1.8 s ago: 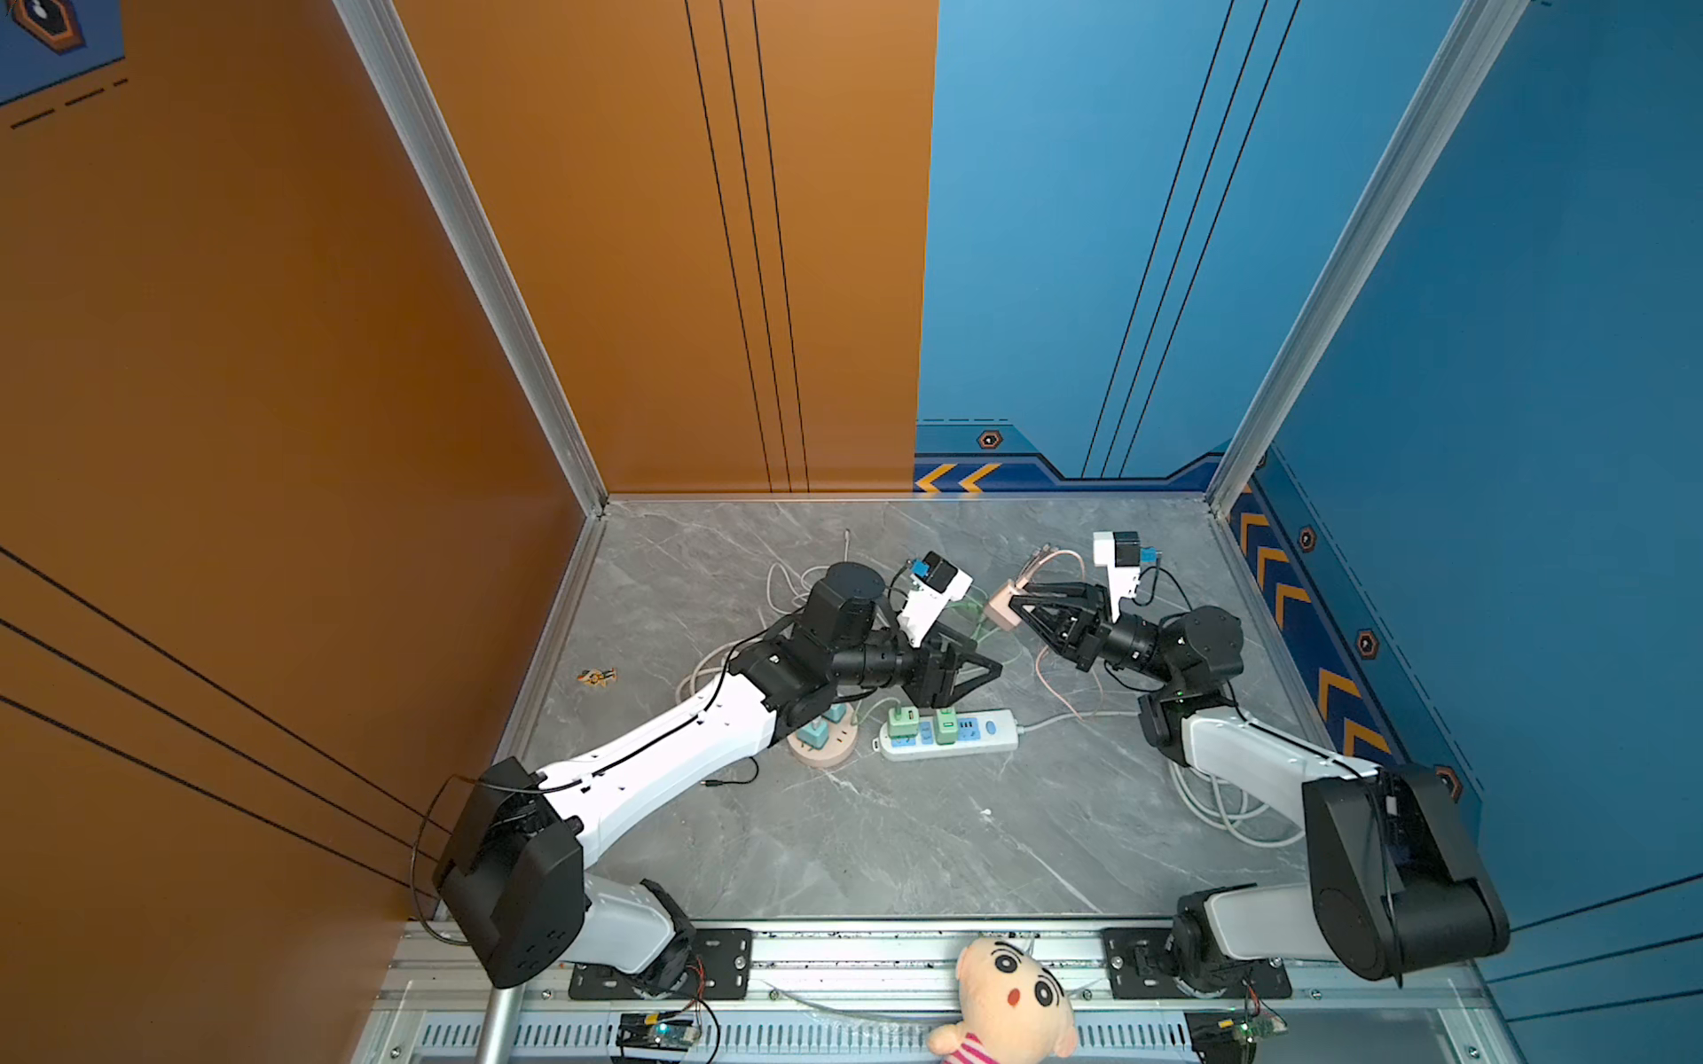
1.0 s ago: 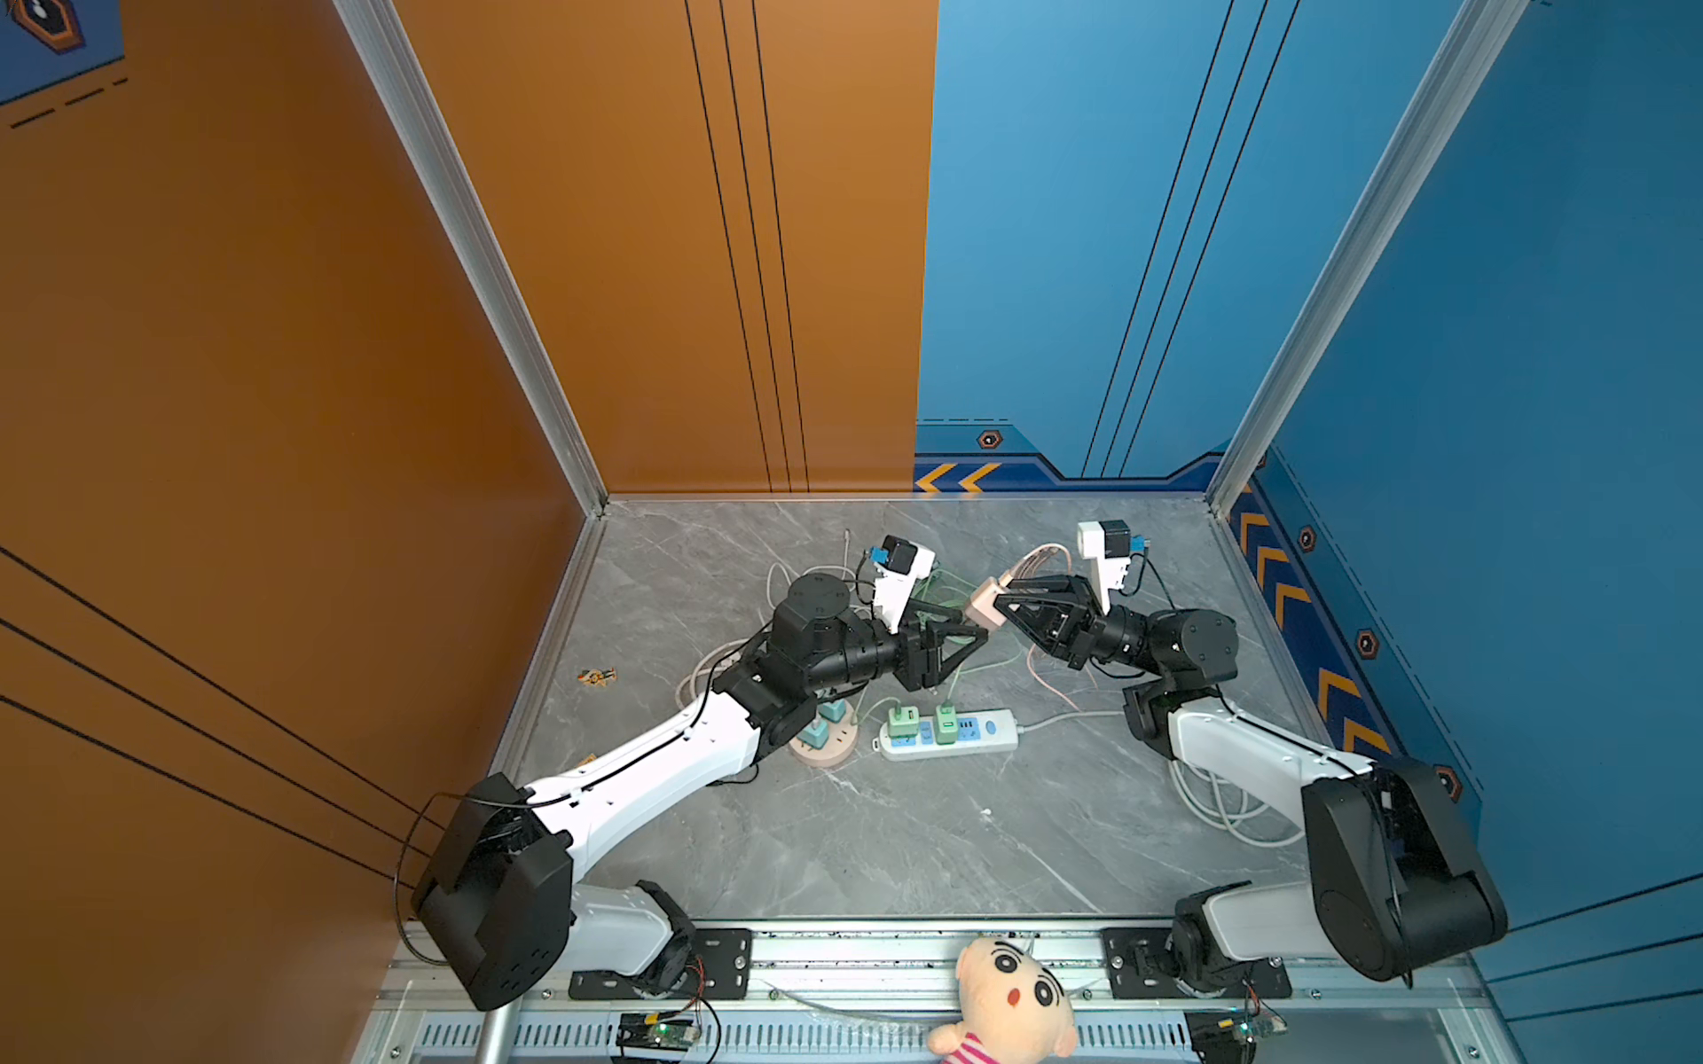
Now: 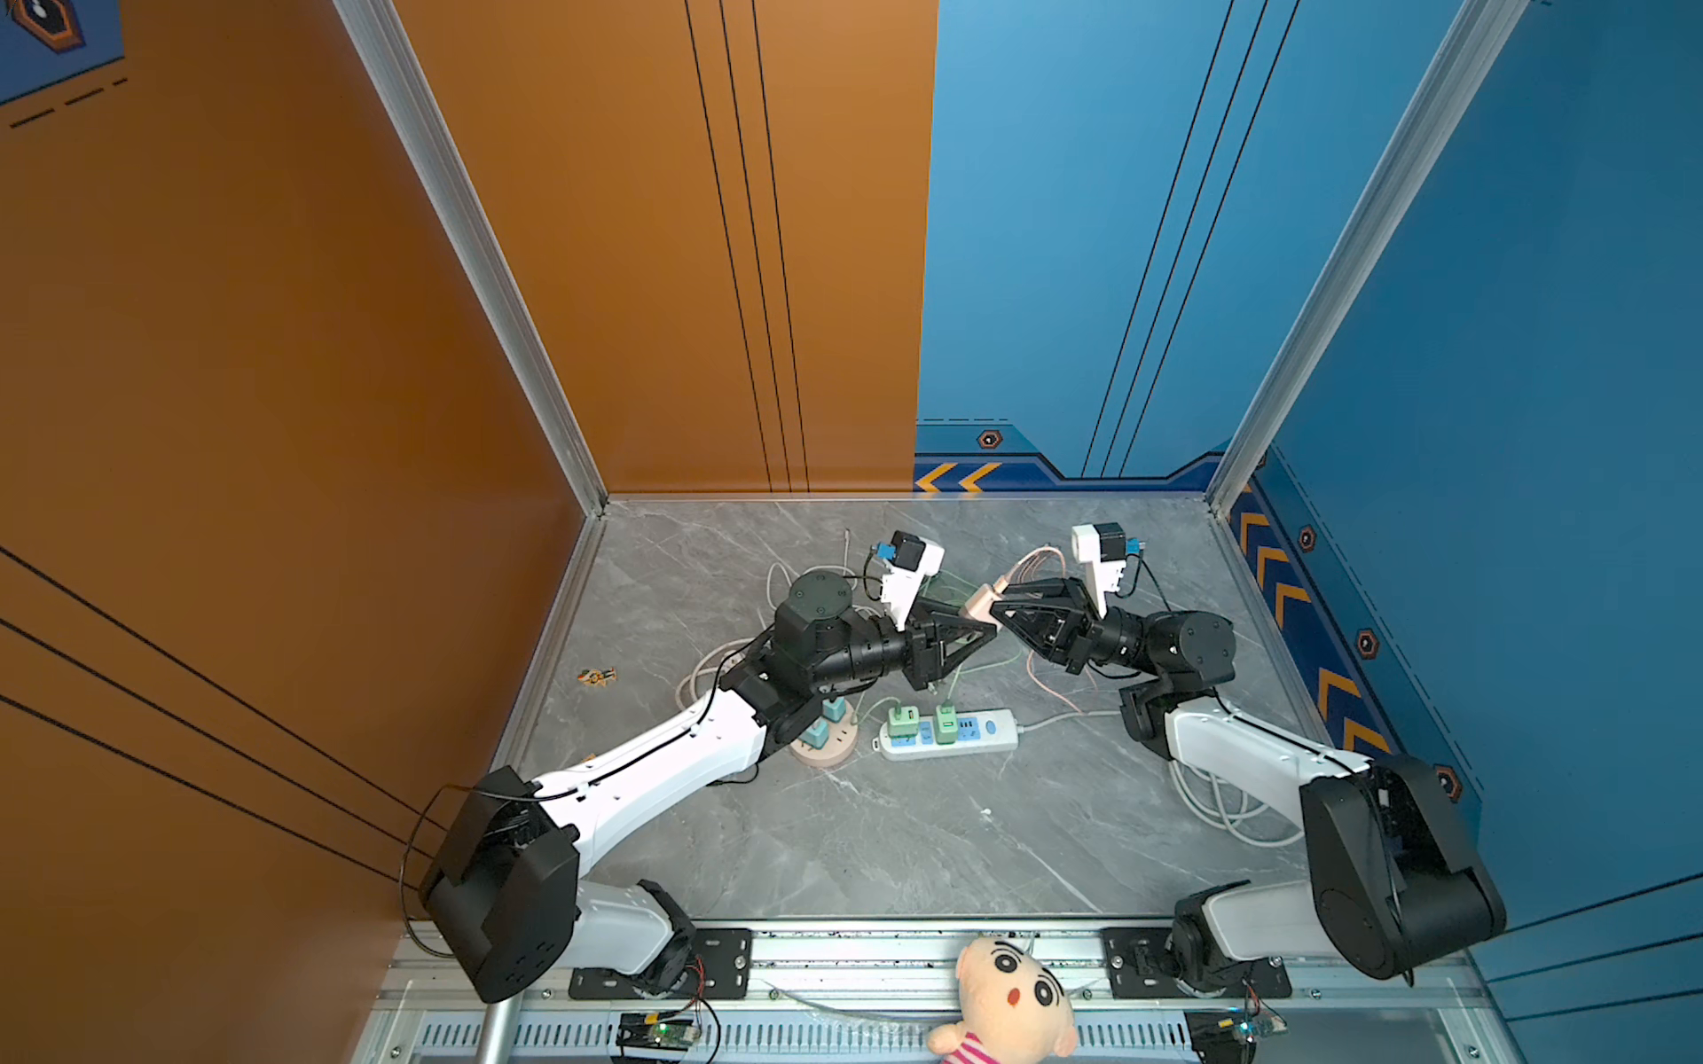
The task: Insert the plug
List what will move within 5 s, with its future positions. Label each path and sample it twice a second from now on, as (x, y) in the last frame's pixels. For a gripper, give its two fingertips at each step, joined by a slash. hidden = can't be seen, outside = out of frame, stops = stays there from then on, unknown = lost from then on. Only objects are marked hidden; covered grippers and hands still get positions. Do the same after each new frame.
robot's left gripper: (983, 620)/(994, 630) (972, 622)/(982, 633) (964, 614)/(976, 625) (952, 586)/(965, 595) (979, 617)/(992, 629) (990, 626)/(1002, 640) (986, 640)/(997, 653) (989, 630)/(1000, 641) stops
robot's right gripper: (992, 606)/(989, 595) (996, 627)/(986, 607) (1002, 640)/(991, 626) (1027, 642)/(1015, 626) (1105, 567)/(1101, 549) (1058, 579)/(1050, 565) (1078, 561)/(1071, 546) (1054, 577)/(1045, 562) (1019, 605)/(1008, 591) (1004, 619)/(994, 609) (1002, 620)/(995, 612)

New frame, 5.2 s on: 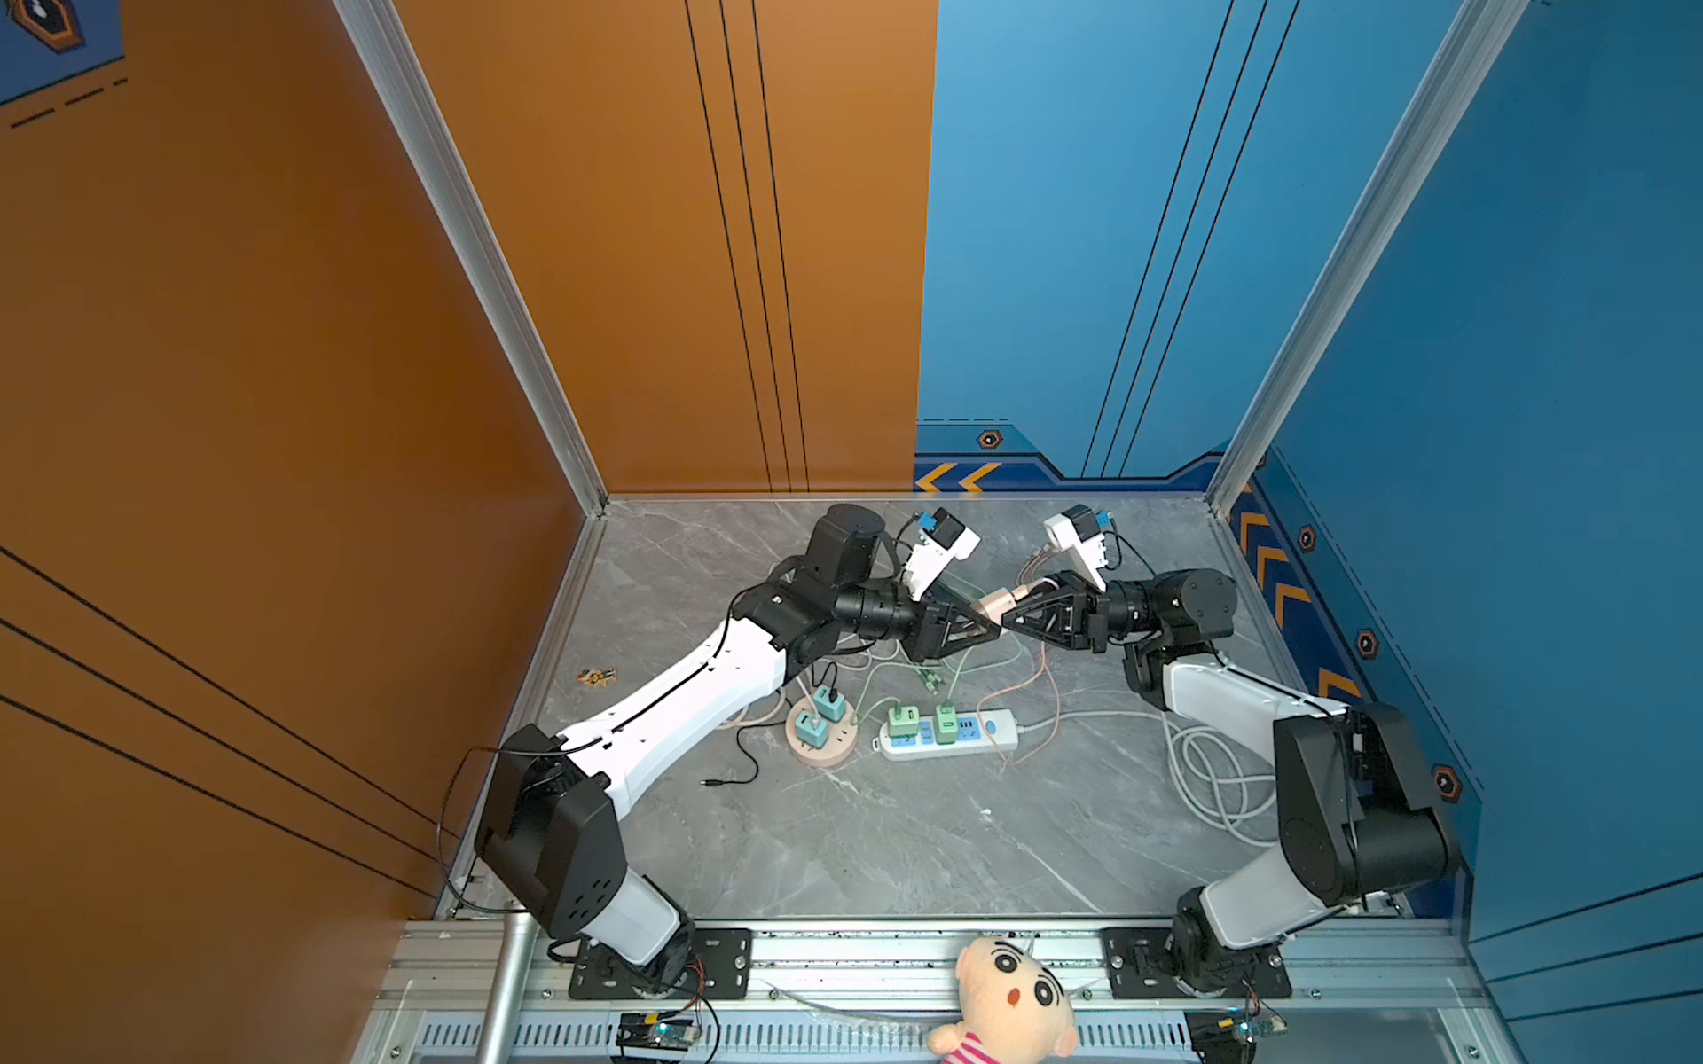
pink plug adapter: (998, 604) (1029, 591) (1079, 554) (1118, 518) (1052, 628) (1018, 683) (1002, 705) (987, 710) (976, 706) stops
robot's left gripper: (990, 623)/(999, 633) (982, 585)/(1001, 607) (923, 565)/(947, 587) (916, 567)/(940, 584) (924, 581)/(949, 598) (919, 591)/(945, 609) (914, 605)/(939, 621) stops
robot's right gripper: (1002, 620)/(995, 612) (1023, 603)/(1017, 594) (1089, 557)/(1085, 550) (1124, 517)/(1130, 519) (1049, 647)/(1059, 639) (1021, 699)/(1026, 683) (1008, 718)/(1009, 702) (993, 721)/(993, 704) (984, 716)/(983, 700) (973, 718)/(972, 701) (969, 720)/(968, 704)

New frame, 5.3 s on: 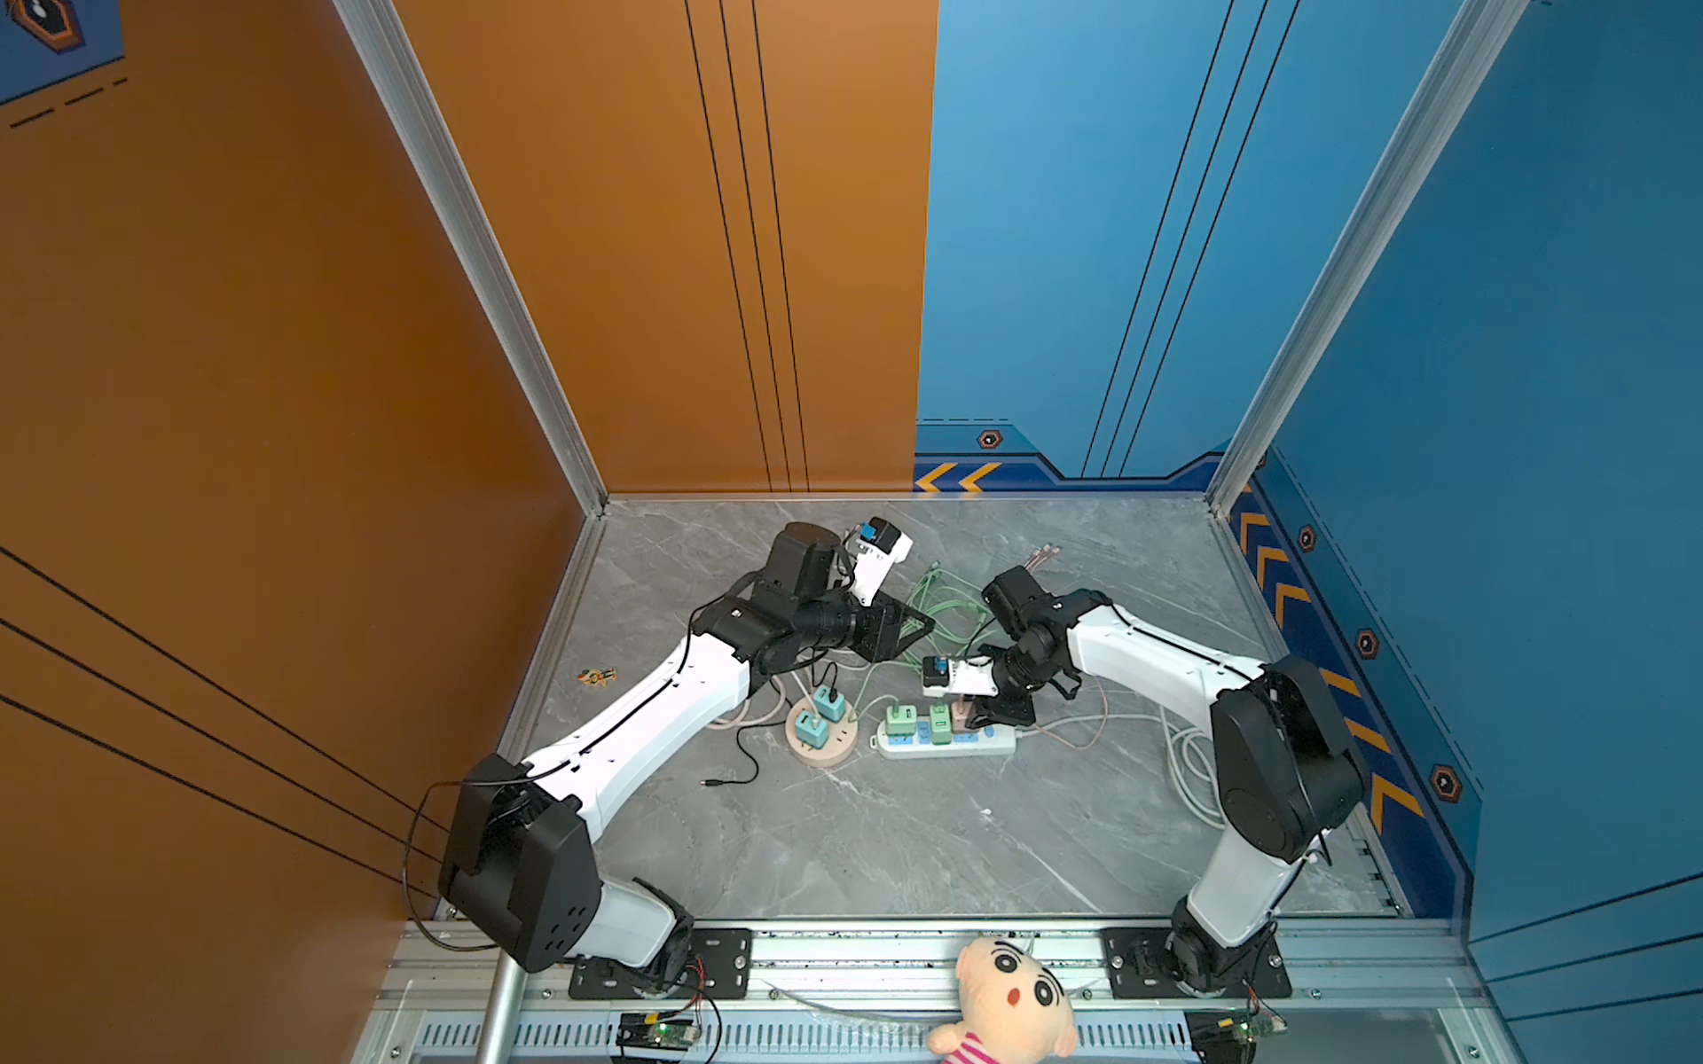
robot's left gripper: (910, 614)/(931, 626) (909, 613)/(929, 624) (909, 613)/(929, 624) (909, 614)/(929, 624) (907, 614)/(928, 625) (904, 615)/(925, 626) (901, 613)/(922, 625) (856, 598)/(892, 610) (740, 602)/(796, 606) (618, 659)/(690, 639) (598, 670)/(668, 645)
robot's right gripper: (970, 725)/(968, 708) (970, 726)/(968, 709) (973, 731)/(970, 715) (971, 726)/(969, 709) (971, 728)/(970, 707) (972, 722)/(972, 683) (978, 749)/(980, 679) (1006, 743)/(1021, 672) (1061, 649)/(1115, 596) (1110, 612)/(1170, 608) (1134, 610)/(1192, 619)

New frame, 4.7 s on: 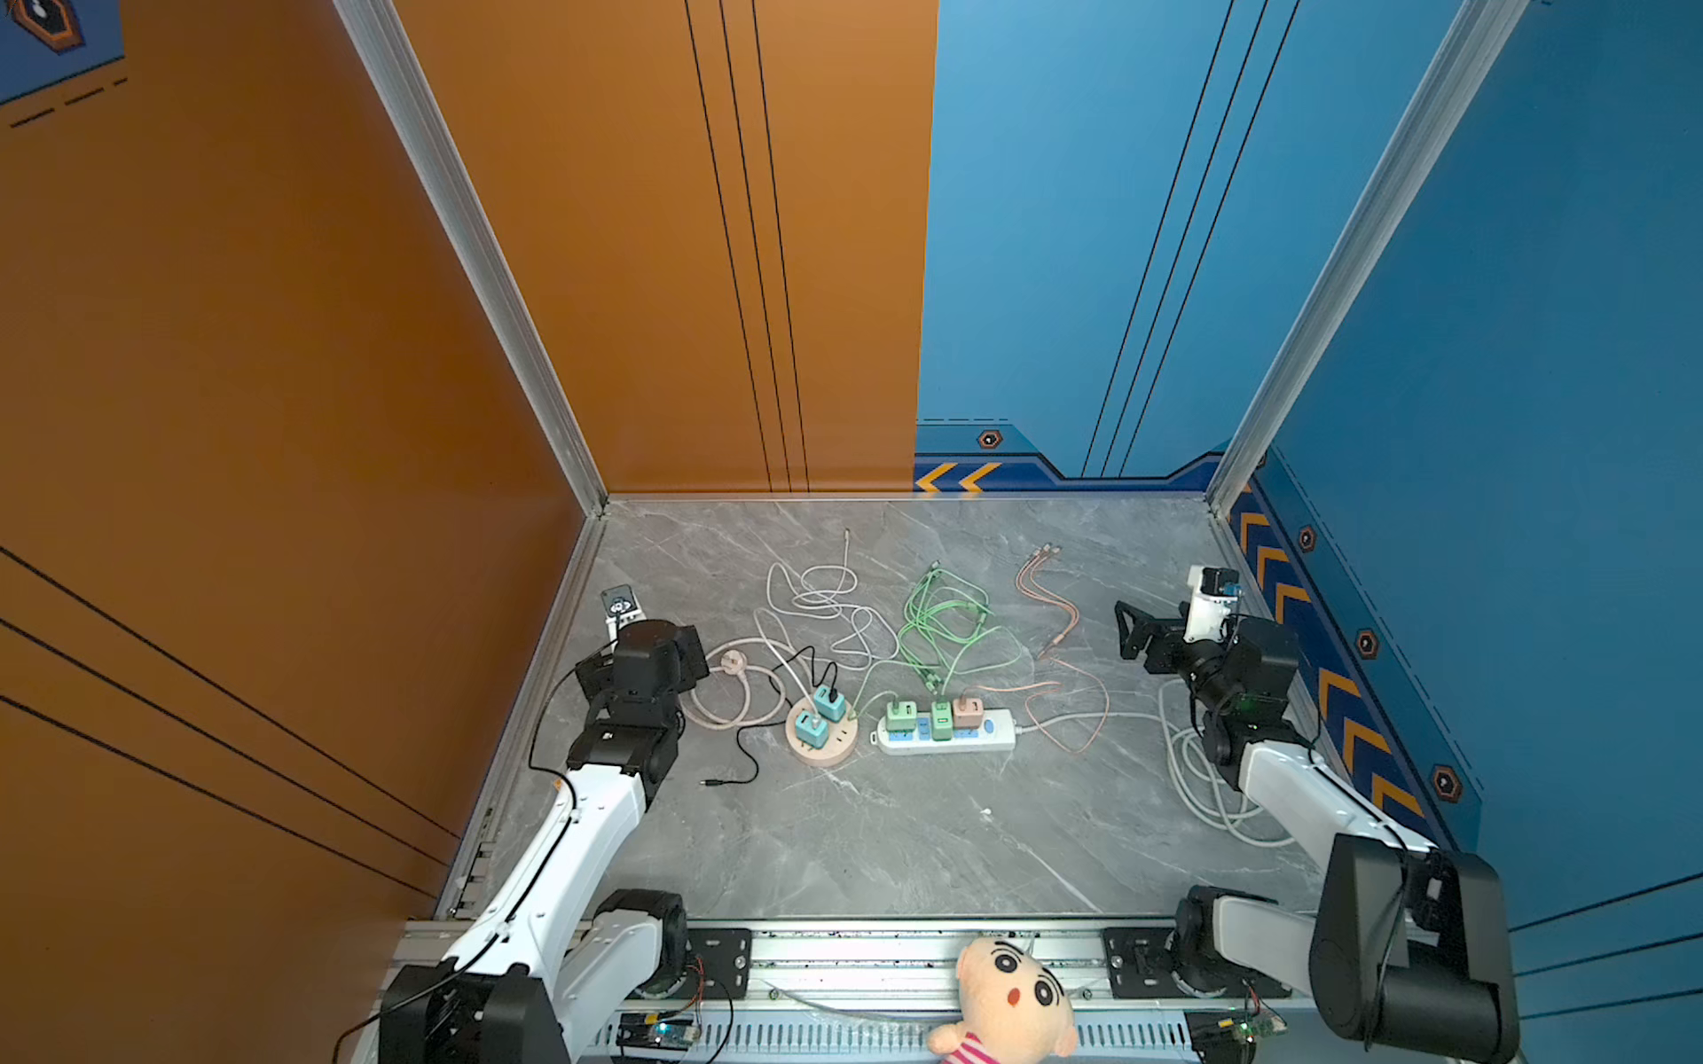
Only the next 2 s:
robot's left gripper: (603, 657)/(675, 633) (611, 682)/(679, 660) (643, 665)/(707, 649) (660, 642)/(725, 636) (668, 648)/(731, 646)
robot's right gripper: (1120, 605)/(1179, 606) (1142, 609)/(1197, 622) (1107, 631)/(1164, 636) (1087, 639)/(1150, 637) (1090, 638)/(1153, 638)

